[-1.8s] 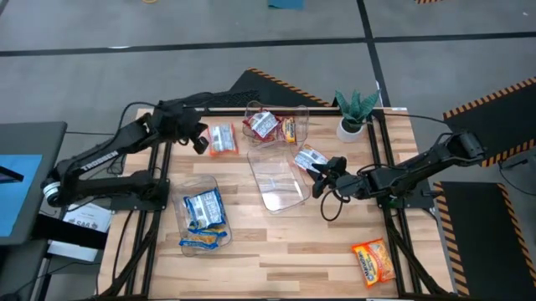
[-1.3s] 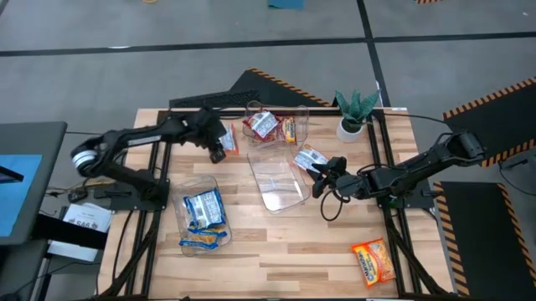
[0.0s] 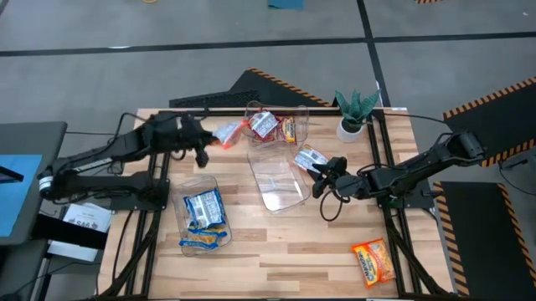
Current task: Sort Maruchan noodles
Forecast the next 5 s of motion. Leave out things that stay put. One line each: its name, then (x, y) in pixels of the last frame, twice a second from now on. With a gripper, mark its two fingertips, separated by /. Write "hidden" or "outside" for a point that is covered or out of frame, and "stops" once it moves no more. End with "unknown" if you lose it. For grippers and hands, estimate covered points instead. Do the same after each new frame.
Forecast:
orange noodle packet with white label: (229, 134) (253, 163) (272, 187) (272, 186) (276, 191) stops
orange noodle packet with white label: (312, 161) (312, 161) (312, 161) (312, 161) (317, 161) (317, 159) (317, 157) (318, 156) (317, 155) (301, 159) (278, 176)
robot's left gripper: (219, 134)/(219, 134) (258, 175)/(258, 176) (267, 164)/(267, 176) (237, 176)/(234, 189) (229, 181)/(225, 194) stops
robot's right gripper: (306, 170)/(311, 165) (306, 169)/(311, 164) (306, 169)/(311, 165) (311, 170)/(317, 166) (309, 167)/(316, 164) (313, 163)/(321, 159) (326, 172)/(332, 166) (322, 170)/(325, 163) (328, 165)/(328, 165) (311, 161)/(311, 161) (291, 173)/(291, 173)

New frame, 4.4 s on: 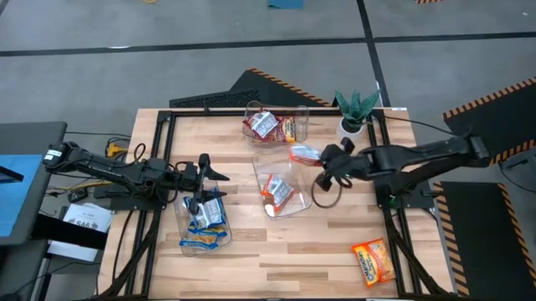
orange noodle packet with white label: (307, 155) (279, 177) (276, 172) stops
orange Maruchan noodle packet: (374, 262) (374, 262) (374, 262) (374, 262) (374, 262) (374, 262) (351, 249) (329, 235) (306, 213) (290, 190) (288, 191)
robot's left gripper: (229, 180)/(227, 193) (229, 178)/(227, 191) (229, 178)/(228, 191) (229, 177)/(228, 190) (229, 177)/(228, 190) (229, 174)/(229, 187) (229, 174)/(229, 187) (229, 174)/(229, 187) (229, 174)/(229, 187) (217, 171)/(215, 184) (211, 171)/(209, 185)
robot's right gripper: (317, 161)/(317, 161) (293, 174)/(293, 174) (283, 169)/(288, 163) (321, 222)/(328, 212) (365, 263)/(377, 256) (354, 258)/(366, 251) (362, 254)/(370, 248) (360, 249)/(360, 249) (305, 214)/(305, 214) (286, 177)/(286, 177) (295, 181)/(297, 177)

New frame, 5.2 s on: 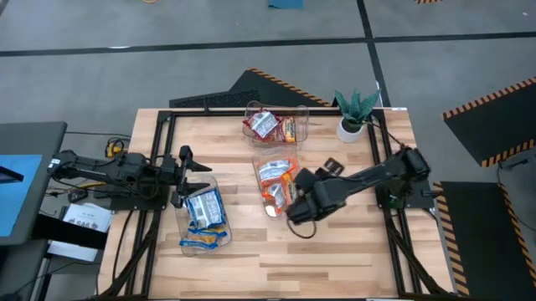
robot's left gripper: (211, 170)/(209, 184) (213, 173)/(211, 187) (204, 176)/(203, 181) (207, 187)/(207, 187) (206, 185)/(206, 185) (208, 191)/(208, 191) (210, 186)/(210, 186) stops
robot's right gripper: (310, 177)/(315, 171) (326, 183)/(331, 178) (302, 176)/(302, 176) (300, 172)/(300, 172) (325, 170)/(325, 169) (332, 171)/(332, 171) stops

